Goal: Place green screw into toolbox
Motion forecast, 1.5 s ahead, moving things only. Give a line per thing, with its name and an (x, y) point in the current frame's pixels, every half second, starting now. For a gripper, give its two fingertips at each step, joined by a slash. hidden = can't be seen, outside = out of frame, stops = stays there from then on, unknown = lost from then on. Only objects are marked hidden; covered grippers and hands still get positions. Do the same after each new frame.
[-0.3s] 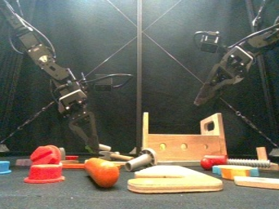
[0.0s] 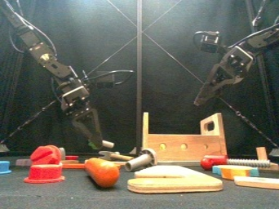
green-headed screw: (101, 144) (139, 99) hidden hidden
left gripper: (100, 149)/(102, 144) (142, 99)/(140, 101) (153, 108)/(148, 111) (164, 117)/(157, 120)

